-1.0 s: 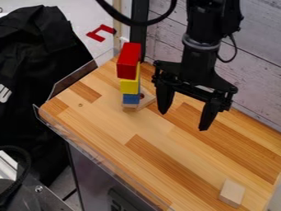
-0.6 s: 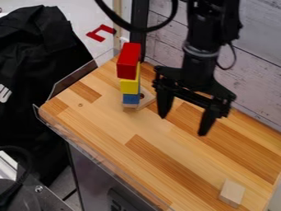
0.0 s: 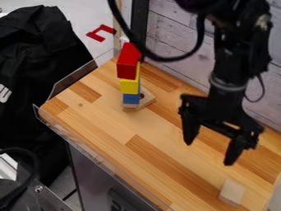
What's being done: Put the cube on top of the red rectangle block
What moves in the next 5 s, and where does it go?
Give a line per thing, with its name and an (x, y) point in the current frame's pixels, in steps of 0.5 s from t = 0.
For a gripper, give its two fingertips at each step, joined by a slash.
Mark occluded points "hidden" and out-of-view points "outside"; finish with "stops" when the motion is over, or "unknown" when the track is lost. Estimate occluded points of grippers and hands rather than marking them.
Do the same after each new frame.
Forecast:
plain wooden cube: (232, 193) (232, 193) (232, 193) (232, 193) (232, 193) (231, 173) (229, 140) (222, 104) (195, 61) (173, 45) (152, 48)
black robot gripper: (188, 144)/(228, 164) (199, 163)/(237, 183) (218, 178)/(256, 199) (217, 186)/(255, 204) (215, 195)/(254, 209) (213, 179)/(250, 190) (210, 147)/(245, 155) (203, 112)/(236, 118) (178, 71)/(210, 73) (157, 56)/(188, 56) (138, 57)/(167, 56)

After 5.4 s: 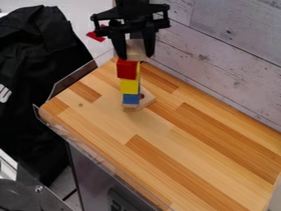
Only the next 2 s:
black robot gripper: (123, 59)/(150, 56) (122, 59)/(147, 56) (120, 59)/(145, 56) (118, 57)/(147, 53) (114, 54)/(151, 48)

